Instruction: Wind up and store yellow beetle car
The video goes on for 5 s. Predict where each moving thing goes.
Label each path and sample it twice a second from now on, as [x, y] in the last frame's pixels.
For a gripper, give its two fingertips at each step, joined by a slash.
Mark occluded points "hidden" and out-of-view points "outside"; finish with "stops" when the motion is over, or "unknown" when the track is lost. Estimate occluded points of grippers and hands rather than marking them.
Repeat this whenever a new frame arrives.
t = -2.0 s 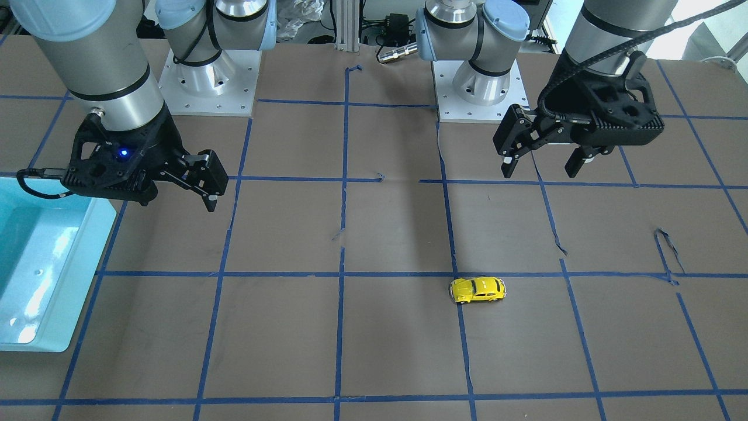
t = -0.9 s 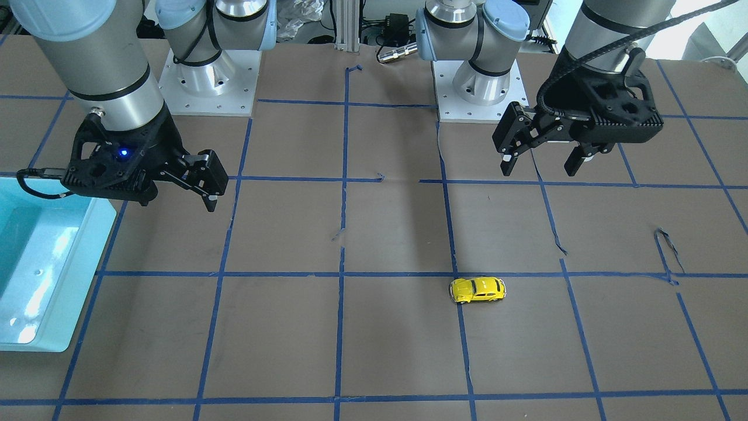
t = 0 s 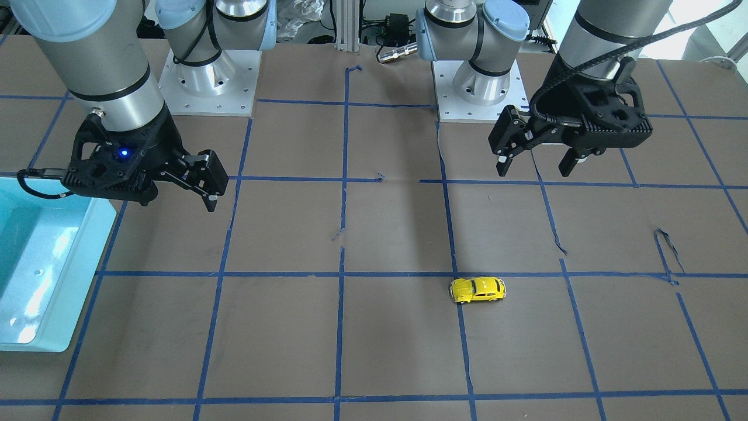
robot's left gripper: [558, 173]/[502, 173] [559, 172]/[502, 172] [558, 178]/[501, 176] [547, 210]/[493, 196] [525, 257]/[487, 222] [501, 283]/[482, 241] [487, 295]/[475, 253] [475, 302]/[469, 263] [481, 305]/[474, 267] stops

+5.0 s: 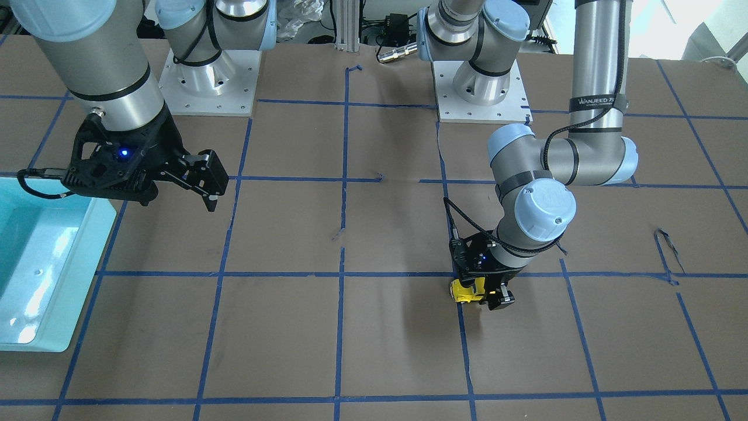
yellow beetle toy car: [478, 290] [481, 290] [485, 289] [487, 289] [486, 288] [484, 288] [492, 287] [506, 286] [520, 285] [512, 285] [496, 285]
robot's left gripper: [482, 300]/[471, 269] [481, 296]/[475, 274] [493, 297]/[488, 277] [497, 296]/[492, 277] [495, 295]/[490, 277] [492, 295]/[487, 276] [494, 295]/[490, 276] [512, 295]/[508, 276] [536, 292]/[531, 274] [549, 294]/[543, 274] [556, 303]/[544, 264]

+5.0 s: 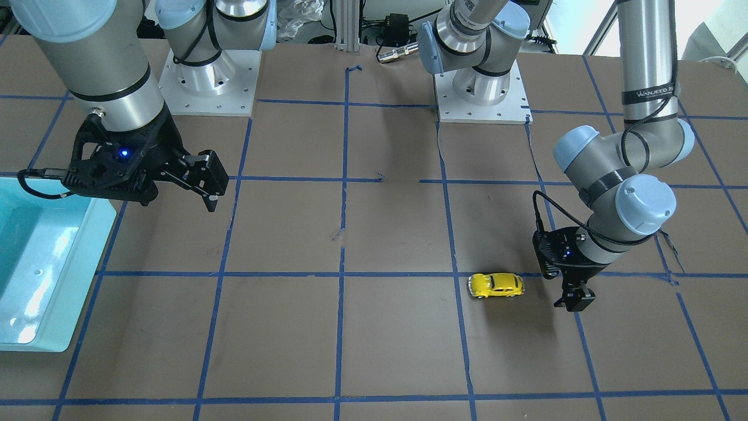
yellow beetle toy car: [496, 285] [374, 286] [245, 287] [132, 288] [125, 288] [118, 289] stops
robot's left gripper: [556, 303]/[544, 264] [545, 301]/[530, 262] [512, 272]/[478, 235] [516, 214]/[460, 196] [518, 170]/[458, 162] [518, 164]/[459, 157] stops
robot's right gripper: [212, 205]/[152, 199] [212, 205]/[152, 199] [212, 205]/[152, 199] [212, 205]/[152, 200] [212, 205]/[152, 200] [214, 206]/[154, 201] [216, 206]/[157, 201] [220, 205]/[162, 200] [212, 211]/[155, 210] [152, 223]/[98, 239] [127, 240]/[88, 273]

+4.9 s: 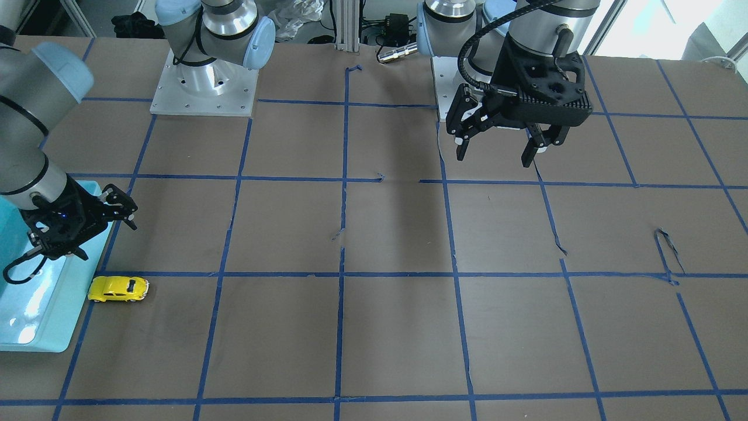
yellow beetle toy car: [118, 289] [118, 289] [118, 289] [117, 290] [113, 292] [95, 288] [59, 275] [23, 262] [22, 261] [27, 263] [32, 265]
robot's right gripper: [131, 230]/[88, 259] [120, 258]/[87, 296] [127, 267]/[98, 306] [130, 276]/[112, 303] [140, 287]/[128, 308] [71, 271]/[56, 296] outside [21, 249]/[7, 270] [39, 254]/[27, 273] [31, 240]/[4, 278] outside

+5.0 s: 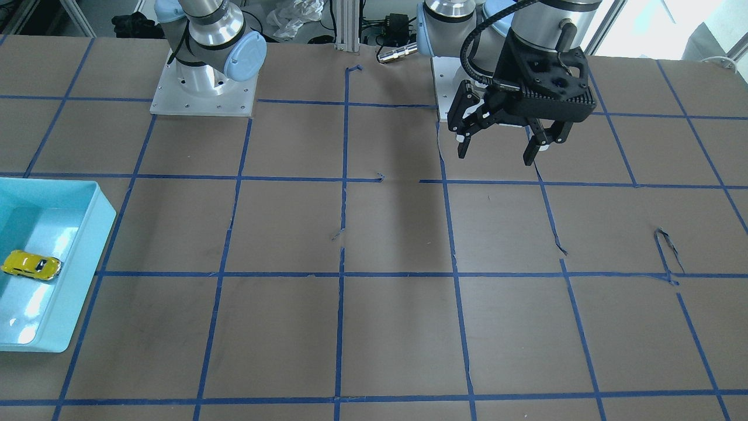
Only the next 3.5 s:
robot's right gripper: outside outside [23, 118]/outside [134, 137]/[66, 150] [195, 161]/[128, 161] [200, 178]/[133, 177] stops

